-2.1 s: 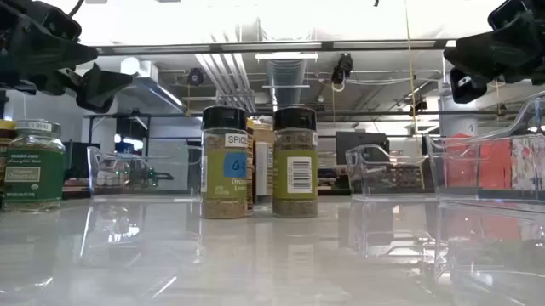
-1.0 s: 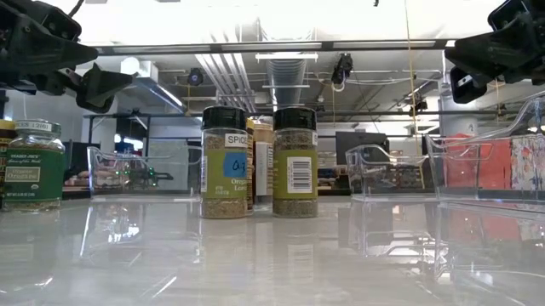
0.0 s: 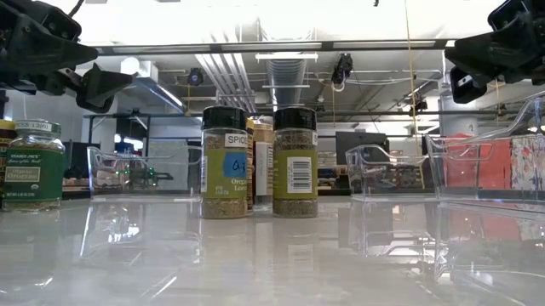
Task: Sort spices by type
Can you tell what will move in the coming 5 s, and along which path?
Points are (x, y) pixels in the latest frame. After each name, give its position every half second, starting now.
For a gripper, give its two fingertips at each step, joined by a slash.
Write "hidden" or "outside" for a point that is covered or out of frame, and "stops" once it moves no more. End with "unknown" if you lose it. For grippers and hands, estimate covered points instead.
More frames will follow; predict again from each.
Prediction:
green-labelled glass oregano jar: (34, 165) (34, 165) (34, 165) (34, 165) (34, 165) (34, 165) (34, 165) (35, 166) (37, 166) (39, 164) (64, 142)
robot's left gripper: (128, 79)/(95, 57) (128, 9)/outside outside outside outside (99, 87)/(80, 73) (88, 112)/(65, 105) (57, 130)/(26, 128) (52, 149)/(15, 148) (57, 154)/(28, 154) (83, 131)/(57, 127)

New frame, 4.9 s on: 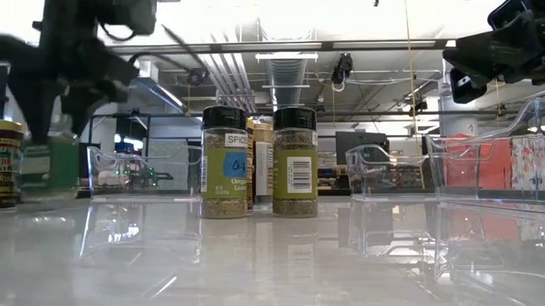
green-labelled glass oregano jar: (49, 158) (92, 110) hidden hidden hidden hidden hidden hidden hidden hidden hidden
robot's left gripper: (69, 144)/(42, 142) (89, 41)/(58, 16) outside outside outside stops
robot's right gripper: (454, 54)/(445, 61) (453, 55)/(447, 60) (437, 40)/(430, 48) (422, 0)/(419, 8) outside outside outside outside outside outside outside

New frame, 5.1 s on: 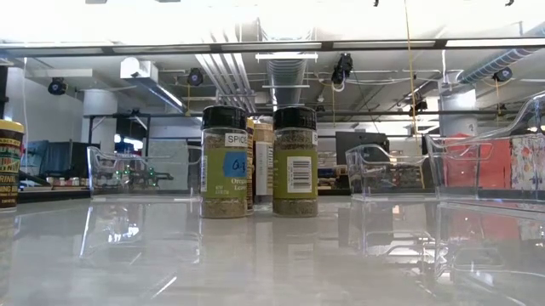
robot's left gripper: outside outside outside (26, 132)/outside (14, 42)/outside outside outside outside outside outside outside

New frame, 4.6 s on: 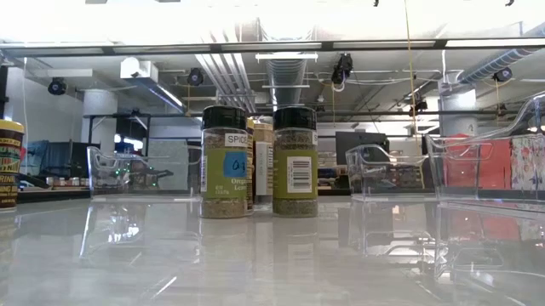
green-labelled glass oregano jar: hidden hidden hidden hidden hidden (519, 78) (521, 92) (523, 109) (528, 122) (534, 134) (540, 146)
robot's right gripper: outside outside outside outside outside outside outside/(517, 59) outside/(528, 55) outside outside outside

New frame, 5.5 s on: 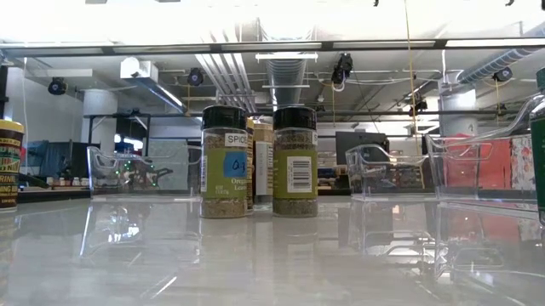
green-labelled glass oregano jar: (540, 146) (533, 144) (493, 142) (433, 144) (393, 144) stops
robot's left gripper: outside outside outside outside outside outside outside (351, 5)/outside (341, 55)/outside (346, 77)/(436, 30) (346, 108)/(436, 70)
robot's right gripper: outside outside outside/(539, 120) (466, 106)/(434, 116) (475, 82)/(438, 100) (529, 33)/(456, 64) outside/(442, 11) outside outside outside outside

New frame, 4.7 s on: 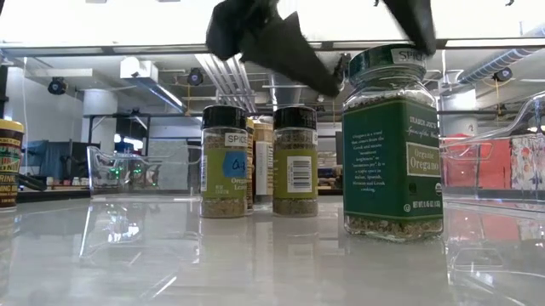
green-labelled glass oregano jar: (393, 144) (390, 144) (383, 145) (388, 132) (412, 81) hidden hidden hidden hidden hidden hidden
robot's left gripper: (339, 92)/(425, 54) (347, 111)/(433, 76) (354, 118)/(423, 91) (372, 110)/(421, 88) (387, 22)/outside outside outside outside stops

